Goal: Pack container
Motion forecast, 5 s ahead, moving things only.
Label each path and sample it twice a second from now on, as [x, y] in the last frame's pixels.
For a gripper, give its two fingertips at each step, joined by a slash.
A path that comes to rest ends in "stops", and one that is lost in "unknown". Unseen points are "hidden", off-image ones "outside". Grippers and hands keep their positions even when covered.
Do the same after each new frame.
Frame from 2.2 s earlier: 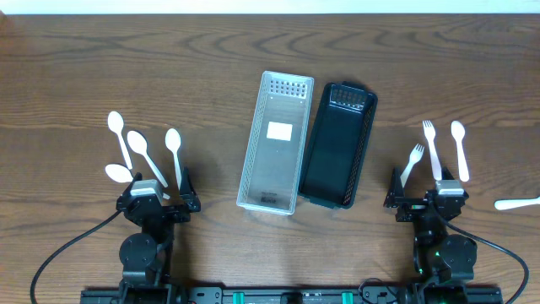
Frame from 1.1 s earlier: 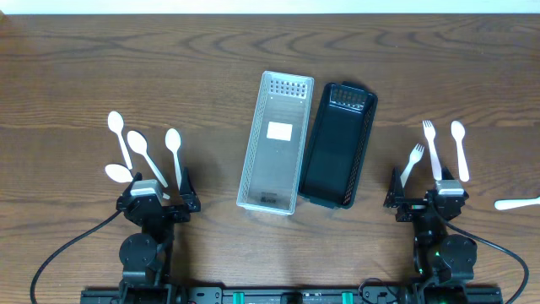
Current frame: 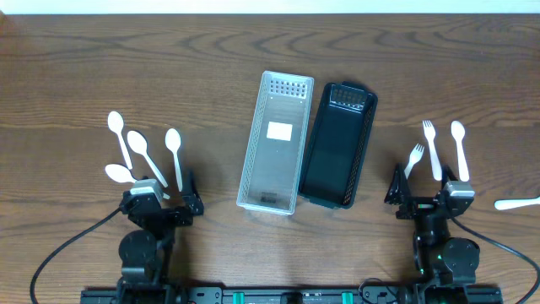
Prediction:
black plastic tray: [338, 144] [338, 144] [338, 144] [338, 144] [333, 143] [326, 141] stops
left gripper: [143, 177]/[190, 171] [157, 160]/[191, 160] [172, 139]/[191, 144] stops
right gripper: [398, 165]/[445, 165] [394, 153]/[418, 162] [391, 136]/[393, 152] [382, 118]/[383, 132] [365, 119]/[367, 127] [358, 119]/[359, 127] [354, 123]/[356, 130] [381, 139]/[435, 158] [393, 137]/[440, 160] [392, 138]/[435, 159] [393, 140]/[429, 159]

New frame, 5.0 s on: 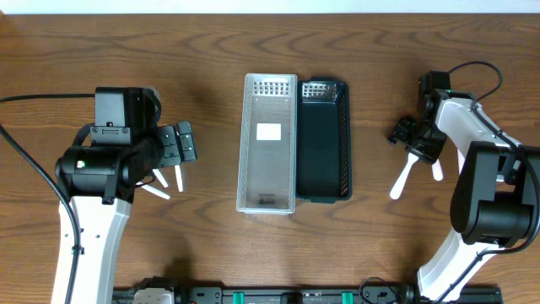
white plastic fork: [408, 171] [403, 169] [402, 161] [381, 144] [344, 139] [338, 148] [333, 157] stops
right gripper: [393, 140]/[429, 159] [400, 145]/[419, 155] [406, 141]/[415, 144] [383, 124]/[391, 126] [356, 114]/[372, 115] [390, 106]/[421, 110] [424, 99]/[471, 104] [415, 116]/[467, 120] [410, 127]/[461, 130] [417, 131]/[447, 132] [421, 133]/[438, 133]

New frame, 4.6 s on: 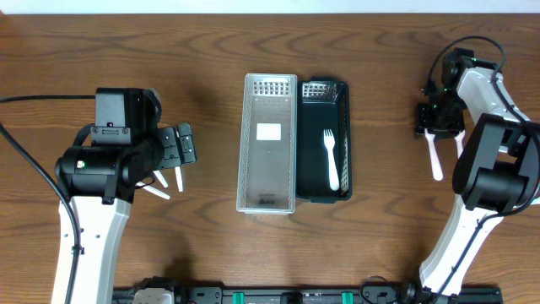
white plastic fork: [433, 149] [430, 149] [411, 145] [365, 135] [326, 129] [312, 141] stops
right gripper: [419, 132]/[444, 133] [421, 133]/[436, 133] [405, 129]/[414, 129] [360, 117]/[369, 118] [322, 107]/[334, 109] [314, 103]/[339, 108] [477, 74]/[523, 91] [466, 108]/[513, 126] [452, 121]/[497, 136] [450, 124]/[490, 136] [456, 127]/[477, 133]

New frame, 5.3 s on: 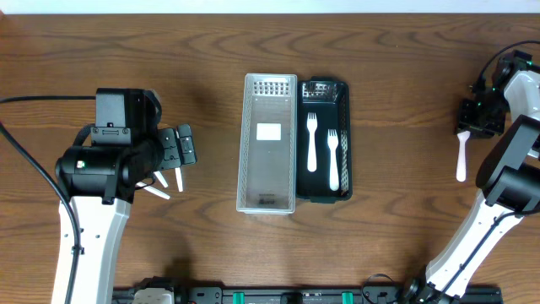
white plastic spoon: [462, 149] [450, 135] [400, 109] [334, 115] [328, 128] [321, 140] stops
right gripper: [460, 128]/[469, 131] [446, 114]/[455, 116] [395, 88]/[405, 89] [348, 83]/[362, 89] [394, 64]/[424, 85] [440, 45]/[485, 81] [516, 106]/[538, 139] [531, 148]/[538, 158] [530, 160]/[538, 173] [533, 171]/[538, 191] [535, 172]/[538, 194]

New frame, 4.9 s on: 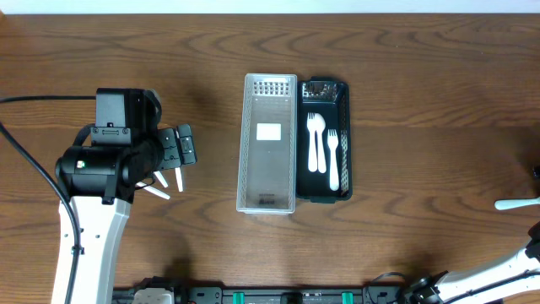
pale mint plastic fork: [524, 203] [524, 203] [524, 203] [524, 203] [525, 204] [510, 187] [454, 176] [388, 168] [322, 159] [308, 157] [308, 157]
left gripper: [173, 140]/[192, 144] [173, 140]/[192, 144] [173, 140]/[192, 144] [173, 140]/[192, 144] [173, 140]/[192, 144] [173, 140]/[192, 144] [173, 141]/[192, 145] [173, 141]/[192, 145] [173, 142]/[192, 146] [166, 146]/[193, 146] [147, 155]/[194, 143]
right gripper: [535, 172]/[538, 194] [536, 172]/[538, 194] [536, 177]/[538, 196] [537, 186]/[538, 199] outside [525, 172]/[528, 181] [468, 160]/[475, 167] [396, 145]/[409, 149] [325, 130]/[342, 132] [355, 92]/[389, 103] [412, 104]/[452, 123]

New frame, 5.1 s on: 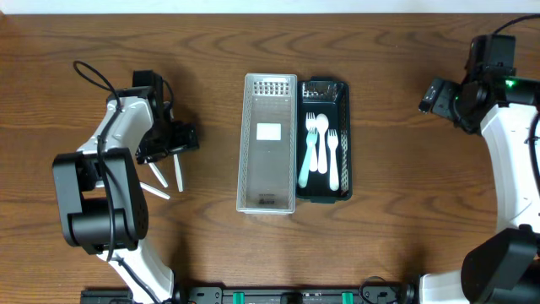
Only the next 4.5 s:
white plastic spoon: [175, 156] [175, 156] [175, 156] [175, 157] [195, 155] [230, 150] [264, 146] [273, 148] [275, 150] [277, 153]
left gripper: [143, 157]/[194, 142] [145, 159]/[195, 144] [155, 157]/[187, 149] [165, 155]/[181, 151] [190, 151]/[199, 150] [225, 147]/[234, 148] [260, 143]/[270, 145] [230, 148]/[249, 142] [184, 155]/[214, 140] [138, 162]/[179, 137]

